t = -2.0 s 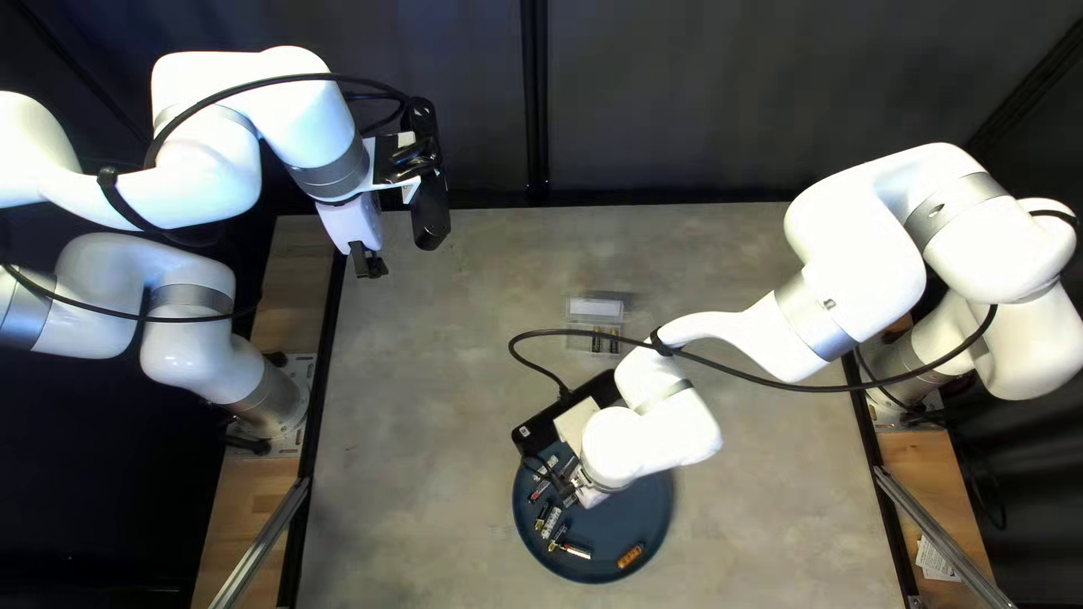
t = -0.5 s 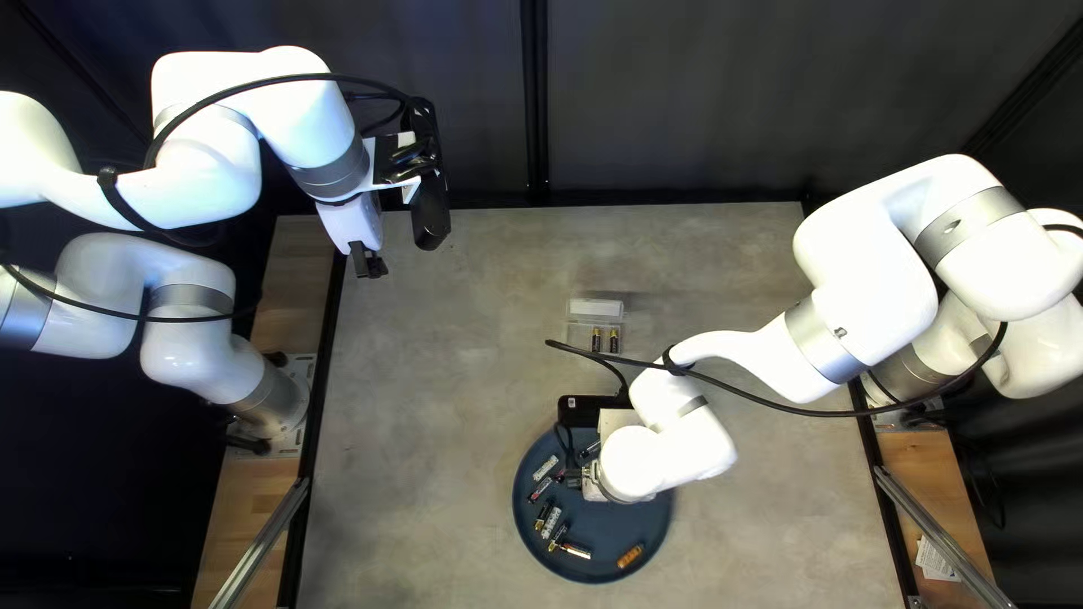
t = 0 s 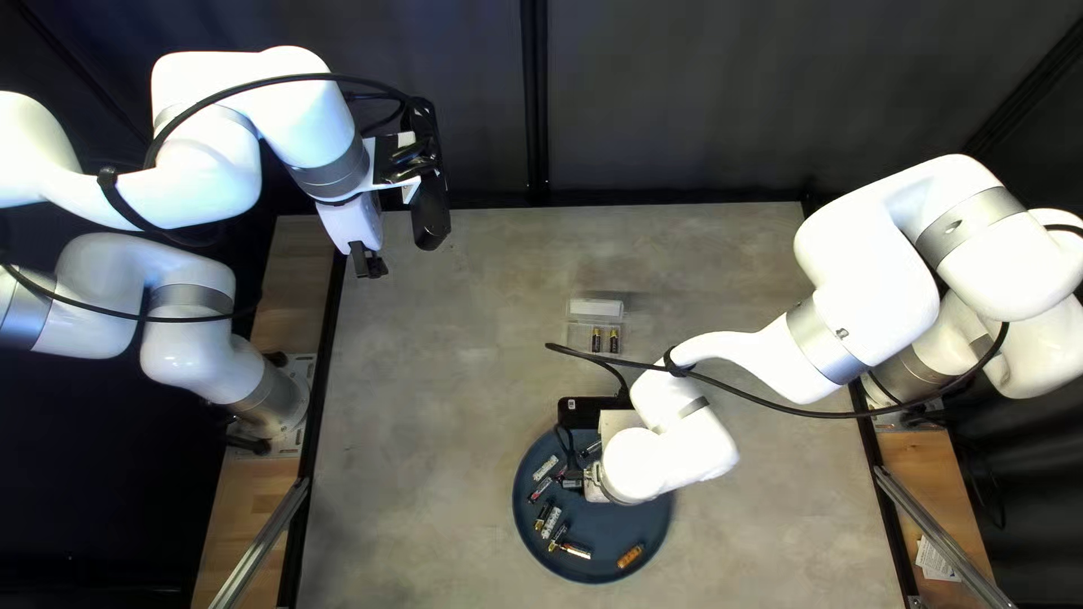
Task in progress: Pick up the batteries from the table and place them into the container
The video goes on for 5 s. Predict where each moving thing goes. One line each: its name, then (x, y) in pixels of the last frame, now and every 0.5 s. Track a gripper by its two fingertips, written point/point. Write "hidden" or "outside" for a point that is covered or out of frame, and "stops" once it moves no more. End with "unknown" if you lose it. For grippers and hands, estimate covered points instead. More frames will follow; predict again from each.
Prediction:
robot's right gripper: (588, 485)/(644, 483) (604, 491)/(647, 454) (614, 492)/(649, 447) (619, 495)/(637, 443) (616, 507)/(621, 449) (623, 501)/(615, 446) (623, 520)/(612, 462) (624, 521)/(614, 463) (617, 523)/(608, 465) (621, 511)/(611, 455) (616, 480)/(616, 480)

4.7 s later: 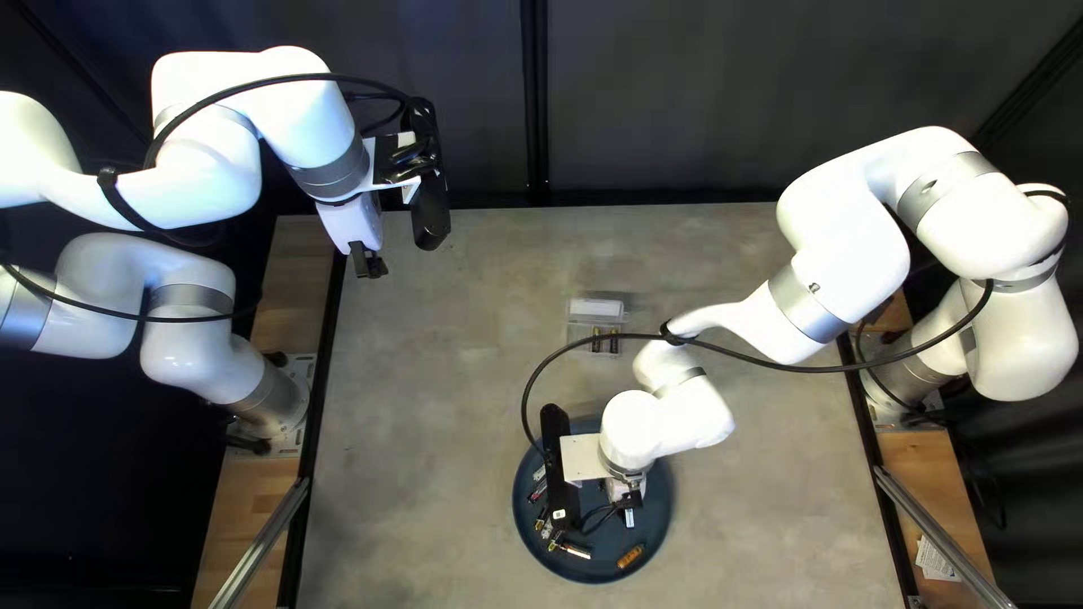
black and copper battery: hidden hidden hidden hidden hidden hidden (605, 385) (605, 367) (605, 355) (605, 348) (604, 342)
robot's right gripper: (617, 481)/(617, 481) (618, 482)/(618, 482) (623, 464)/(623, 464) (621, 437)/(621, 437) (610, 420)/(610, 420) (610, 385)/(610, 385) (608, 373)/(608, 373) (610, 359)/(610, 359) (610, 345)/(610, 345) (609, 340)/(609, 340) (583, 336)/(634, 334)

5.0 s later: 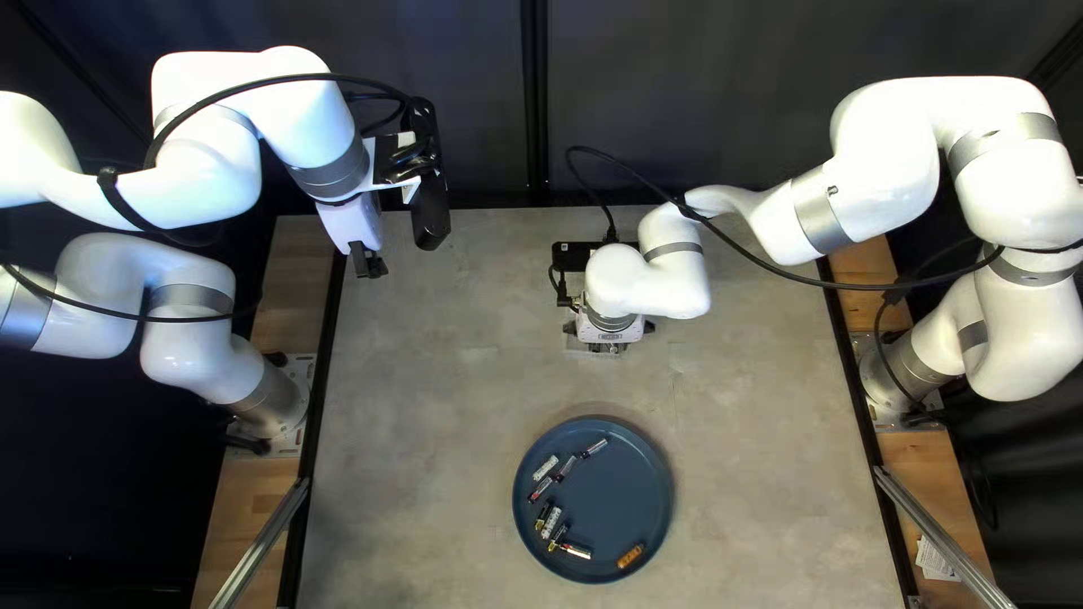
robot's right gripper: (583, 336)/(634, 335) (578, 345)/(631, 344) (588, 412)/(637, 389) (591, 425)/(636, 392) (602, 439)/(626, 390) (610, 442)/(612, 390) (625, 468)/(606, 415) (626, 479)/(603, 426) (615, 481)/(590, 430) (610, 479)/(586, 436) (594, 460)/(594, 460)

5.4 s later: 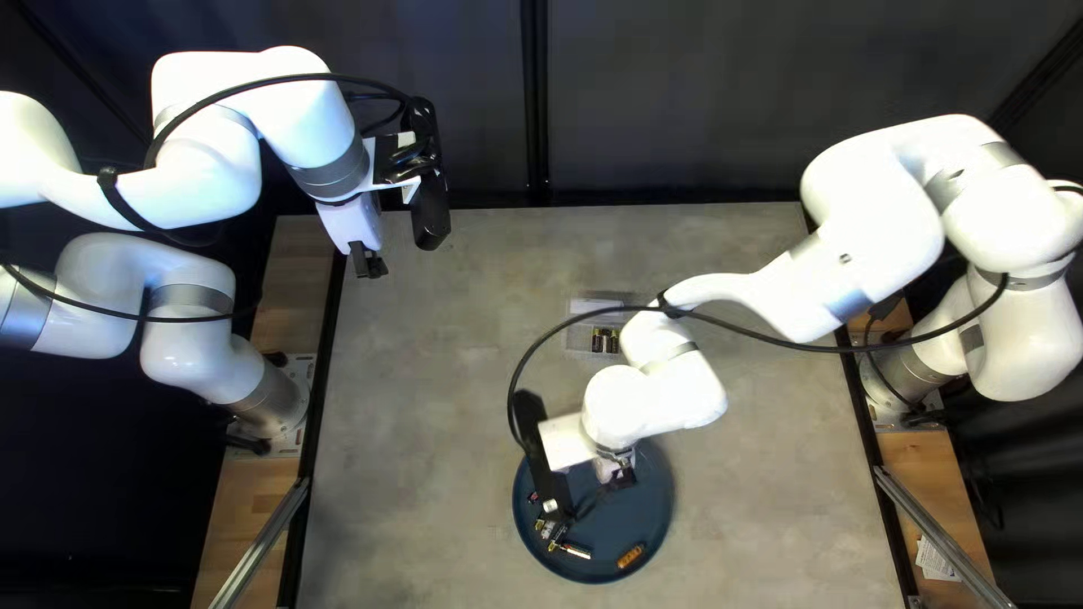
black and silver battery: hidden (611, 413) (612, 385) (608, 364) (607, 350) (606, 340) hidden hidden hidden hidden (609, 338)
robot's right gripper: (600, 454)/(600, 454) (605, 397)/(605, 397) (610, 384)/(610, 384) (606, 345)/(606, 345) (608, 342)/(608, 342) (608, 331)/(608, 331) (602, 328)/(602, 328) (600, 324)/(600, 324) (600, 326)/(600, 326) (599, 328)/(600, 328) (575, 327)/(628, 331)

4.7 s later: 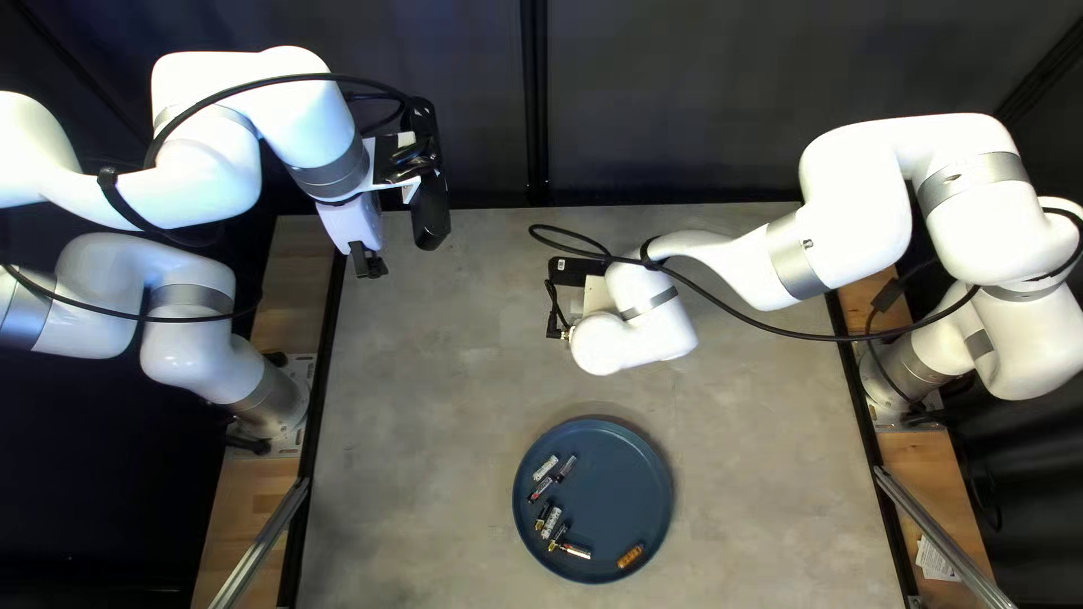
robot's right gripper: (576, 325)/(627, 329) (577, 326)/(630, 329) (581, 344)/(636, 339) (587, 411)/(639, 390) (599, 426)/(642, 390) (636, 438)/(659, 388) (655, 475)/(646, 417) (633, 477)/(614, 420) (608, 486)/(580, 435) (599, 486)/(569, 438) (591, 479)/(575, 454)

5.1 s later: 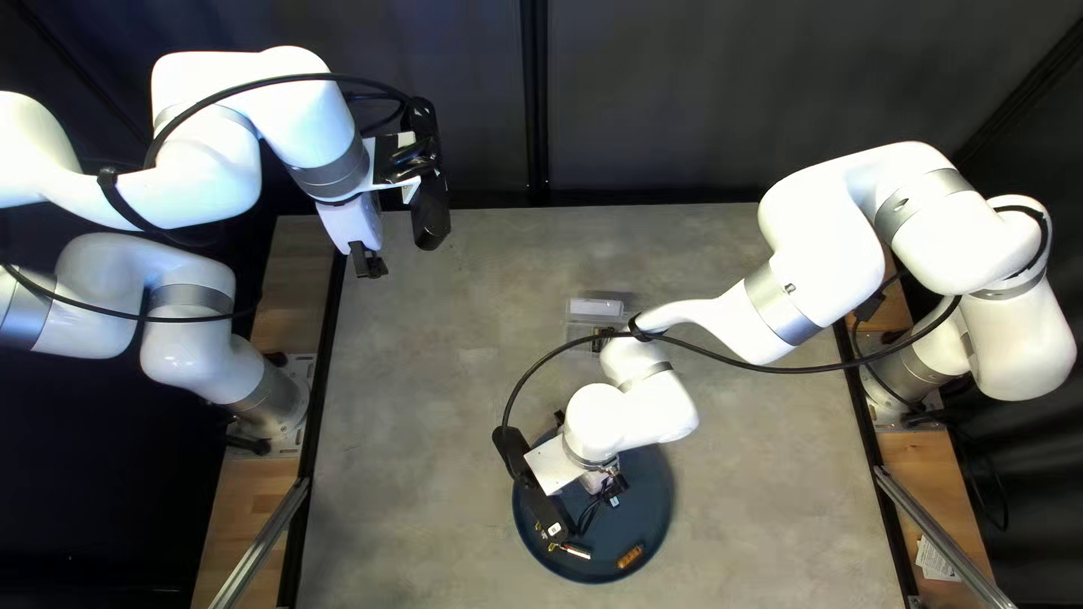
robot's right gripper: (583, 467)/(583, 467) (578, 468)/(578, 468) (605, 509)/(573, 460) (581, 490)/(581, 490) (579, 487)/(579, 487) (592, 454)/(592, 454) (603, 434)/(603, 434) (594, 411)/(594, 411) (586, 401)/(586, 401) (605, 369)/(605, 369) (599, 348)/(599, 348)

